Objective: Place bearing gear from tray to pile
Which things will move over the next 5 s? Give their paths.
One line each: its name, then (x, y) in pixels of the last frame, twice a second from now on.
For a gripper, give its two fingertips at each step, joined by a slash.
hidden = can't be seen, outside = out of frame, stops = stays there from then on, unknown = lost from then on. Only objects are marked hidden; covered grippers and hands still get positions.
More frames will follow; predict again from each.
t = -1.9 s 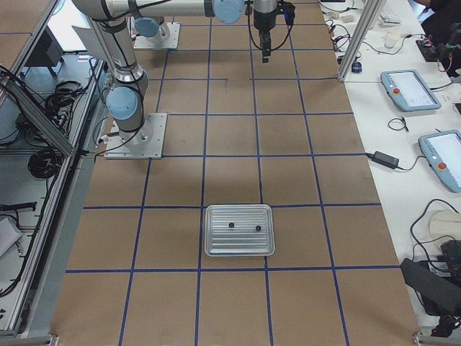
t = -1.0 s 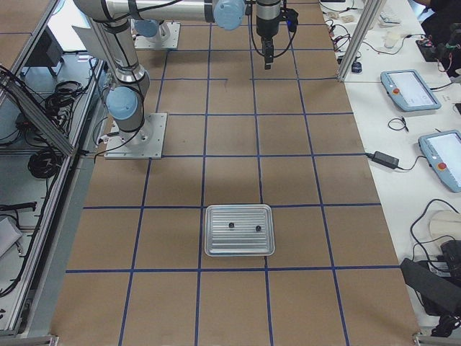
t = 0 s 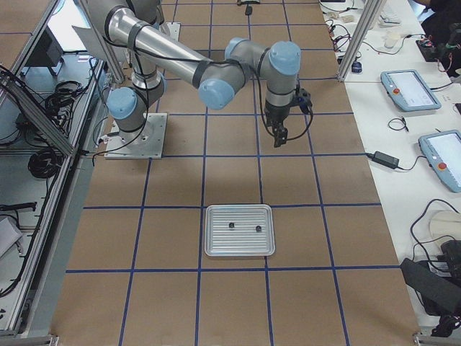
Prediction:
small black bearing gear: (258, 228) (258, 228) (258, 228) (258, 228) (258, 228) (258, 228) (259, 228) (268, 196) (273, 154) (265, 126) (257, 97)
robot's right gripper: (270, 129)/(277, 148) (263, 178)/(268, 200) (264, 206)/(269, 228) (259, 213)/(264, 235) (255, 217)/(259, 237) (255, 225)/(257, 233) (257, 226)/(258, 231) (265, 198)/(266, 203) (273, 146)/(274, 151) (271, 102)/(271, 106) (259, 76)/(258, 79)

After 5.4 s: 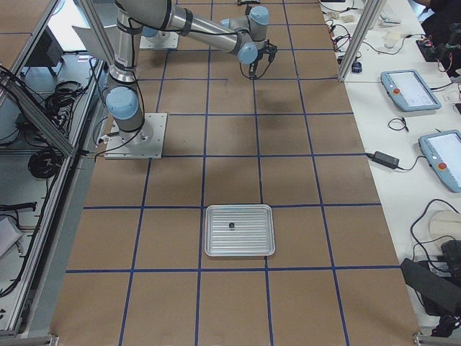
small black bearing gear: (231, 225) (231, 225) (231, 225) (231, 225) (231, 225) (231, 225) (231, 225) (231, 225) (232, 225) (232, 226) (239, 198)
robot's left gripper: outside outside outside outside (246, 11)/(249, 19) (250, 37)/(252, 47) (251, 56)/(255, 65) (247, 68)/(251, 79) (246, 71)/(249, 81) (248, 70)/(250, 80) (250, 71)/(251, 79)
robot's right gripper: (252, 76)/(251, 78) (248, 75)/(247, 78) (256, 70)/(254, 82) (268, 91)/(269, 106) (270, 130)/(274, 147) (255, 182)/(260, 201) (237, 212)/(240, 233) (233, 214)/(236, 235) (232, 218)/(233, 230) (233, 222)/(233, 227) (242, 197)/(243, 203)

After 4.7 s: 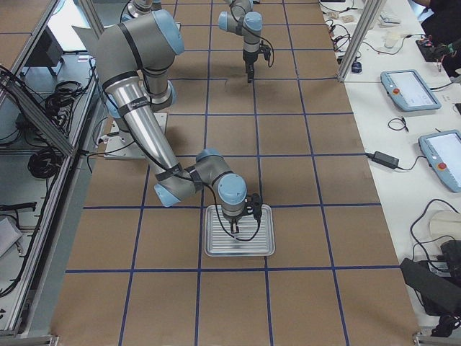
small black bearing gear: (233, 226) (242, 182) (252, 137) (258, 100) (251, 85) (245, 71) (244, 73) stops
robot's left gripper: (249, 70)/(250, 79) (250, 71)/(252, 79) (250, 75)/(251, 78) (253, 59)/(254, 62) (255, 22)/(256, 25) outside/(250, 0) outside (252, 1)/(251, 3) (256, 3)/(256, 5) (256, 4)/(255, 9) (260, 1)/(259, 8)
robot's right gripper: (234, 220)/(234, 225) (249, 176)/(250, 181) (260, 124)/(260, 128) (259, 98)/(259, 102) (254, 80)/(253, 84) (247, 69)/(246, 72) (244, 71)/(243, 74) (254, 60)/(250, 71) (253, 52)/(251, 65) (247, 54)/(247, 68) (248, 51)/(249, 66)

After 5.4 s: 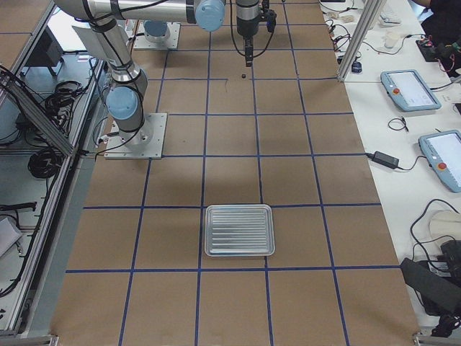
robot's left gripper: (266, 9)/(267, 16) (265, 26)/(269, 34) (258, 48)/(261, 57) (246, 61)/(248, 72) (244, 64)/(246, 73) (244, 67)/(246, 76) (244, 69)/(245, 74) (246, 65)/(247, 68) (254, 31)/(254, 34) (254, 2)/(254, 4) outside

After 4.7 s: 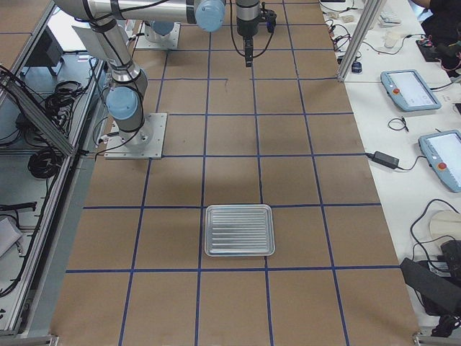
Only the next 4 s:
robot's left gripper: outside outside outside/(256, 2) (258, 4)/(257, 6) outside/(260, 1) outside outside outside outside

